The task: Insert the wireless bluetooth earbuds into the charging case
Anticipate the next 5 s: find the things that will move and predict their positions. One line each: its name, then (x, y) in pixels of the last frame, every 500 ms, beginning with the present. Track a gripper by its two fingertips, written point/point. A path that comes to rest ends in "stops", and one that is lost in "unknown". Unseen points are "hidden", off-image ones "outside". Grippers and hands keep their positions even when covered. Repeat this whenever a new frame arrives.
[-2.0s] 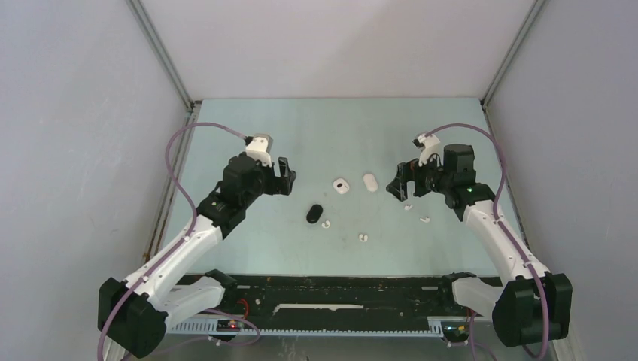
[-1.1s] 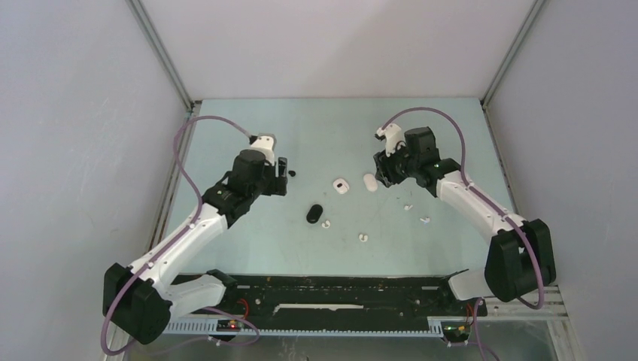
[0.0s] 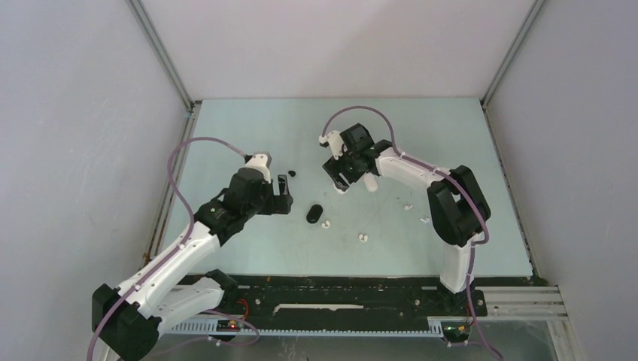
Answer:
white earbud charging case: (341, 185) (341, 185) (341, 185) hidden (353, 201) (353, 215) (354, 217) (354, 217) (357, 232) stops
robot's left gripper: (266, 198)/(291, 199) (268, 204)/(292, 205) (272, 205)/(295, 205) (289, 207)/(308, 206) (331, 217)/(339, 218) (344, 223)/(349, 220) (349, 223)/(352, 222) (352, 225)/(354, 224) (356, 241)/(357, 244) (361, 235)/(361, 239) (362, 236)/(363, 239)
robot's right gripper: (337, 186)/(350, 172) (337, 195)/(348, 182) (338, 194)/(346, 185) (350, 198)/(357, 188) (358, 221)/(362, 208) (356, 226)/(358, 213) (355, 228)/(357, 214) (356, 231)/(359, 212) (371, 217)/(372, 204) (368, 239)/(365, 227) (368, 238)/(367, 232)

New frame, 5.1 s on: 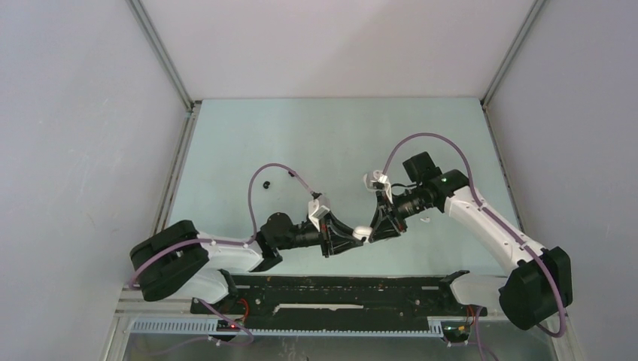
white earbud charging case: (362, 233) (359, 242) (359, 244) (359, 243) (359, 243) (360, 242) (362, 242) (358, 235) (351, 221) stops
robot's left gripper: (363, 238)/(363, 241) (356, 245)/(357, 254) (357, 248)/(358, 257) (360, 248)/(362, 256) (360, 248)/(362, 257) (362, 247)/(364, 255) (364, 249)/(365, 253) (362, 241)/(363, 246) (351, 224)/(353, 228) (351, 227)/(352, 231) (352, 229)/(352, 233)
robot's right gripper: (368, 239)/(367, 234) (366, 247)/(365, 241) (366, 247)/(365, 241) (366, 247)/(365, 241) (366, 247)/(365, 241) (367, 246)/(366, 240) (368, 247)/(367, 242) (370, 243)/(369, 226) (367, 233)/(365, 217) (362, 239)/(359, 221) (354, 232)/(353, 219)

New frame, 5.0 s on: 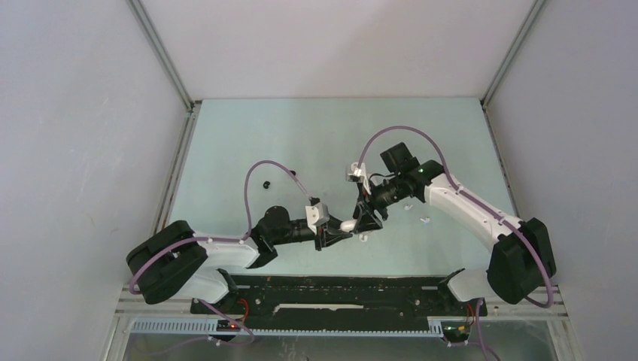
white earbud charging case: (349, 225) (350, 224) (344, 211) (343, 209) (343, 209) (342, 209) (342, 209) (342, 210) (342, 210) (344, 211) (347, 207)
robot's left gripper: (352, 229)/(353, 233) (352, 231)/(353, 235) (345, 218)/(347, 221) (345, 216)/(347, 220) (345, 217)/(346, 220) (345, 216)/(346, 220) (345, 216)/(346, 220) (344, 217)/(346, 221) (344, 218)/(346, 222) (346, 219)/(347, 223) (350, 215)/(351, 218)
robot's right gripper: (354, 231)/(353, 218) (364, 208)/(365, 198) (388, 200)/(391, 197) (414, 200)/(417, 198) (422, 207)/(428, 204) (423, 216)/(430, 213) (427, 221)/(431, 218) (427, 221)/(432, 219) (429, 222)/(432, 220) (418, 202)/(421, 200) (388, 164)/(390, 161)

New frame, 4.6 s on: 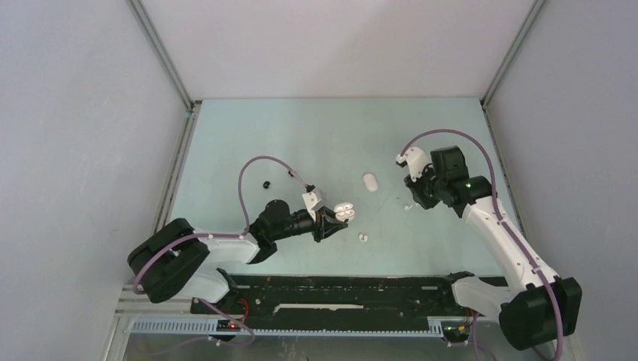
white earbud: hidden hidden hidden (362, 192) (357, 200) (352, 208) (349, 214) (347, 219) stops
robot's left gripper: (346, 219)/(347, 223) (350, 215)/(351, 218) (352, 207)/(354, 210) (352, 213)/(353, 217) (352, 215)/(354, 219) (354, 221)/(355, 225) (355, 225)/(356, 229) stops
robot's right gripper: (415, 198)/(418, 195) (385, 152)/(388, 148) (372, 170)/(373, 165) (360, 193)/(362, 189) (357, 196)/(359, 191) (349, 209)/(350, 204) (346, 215)/(347, 211) (345, 221)/(345, 217) stops

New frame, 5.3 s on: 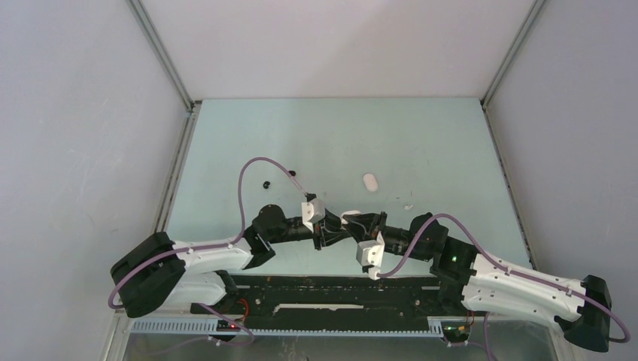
white earbud charging case: (350, 218) (350, 218) (350, 219) (350, 219) (349, 218) (332, 199) (311, 186) (297, 180) (294, 175) stops
white earbud: (344, 221) (344, 221) (344, 222) (341, 228) (328, 247) stops
robot's left gripper: (354, 228)/(355, 232) (354, 228)/(355, 232) (353, 229)/(354, 233) (353, 229)/(354, 234) (352, 227)/(353, 231) (339, 205)/(341, 209) (314, 191)/(317, 193) (304, 187)/(307, 189) (299, 180)/(302, 182) stops
robot's right gripper: (342, 222)/(343, 217) (342, 222)/(343, 217) (342, 224)/(342, 218) (342, 227)/(343, 217) (343, 227)/(344, 219) (359, 221)/(361, 204) (364, 234)/(363, 216) (351, 228)/(348, 215) (338, 241)/(332, 230) (332, 251)/(326, 242) (329, 254)/(323, 246)

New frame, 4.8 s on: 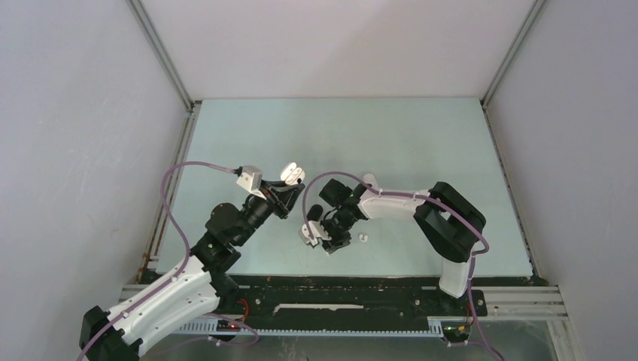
white earbud charging case: (292, 174) (293, 175) (294, 177) (300, 182) (308, 188) (326, 199) (342, 209) stops
robot's left gripper: (299, 181)/(302, 183) (299, 182)/(302, 183) (299, 184)/(303, 185) (299, 186)/(303, 188) (312, 196)/(315, 198) (339, 214)/(341, 217) stops
robot's right gripper: (329, 253)/(324, 245) (326, 253)/(323, 249) (328, 252)/(325, 248) (339, 244)/(337, 240) (360, 196)/(359, 192) (351, 203)/(350, 199) (337, 213)/(335, 211) stops

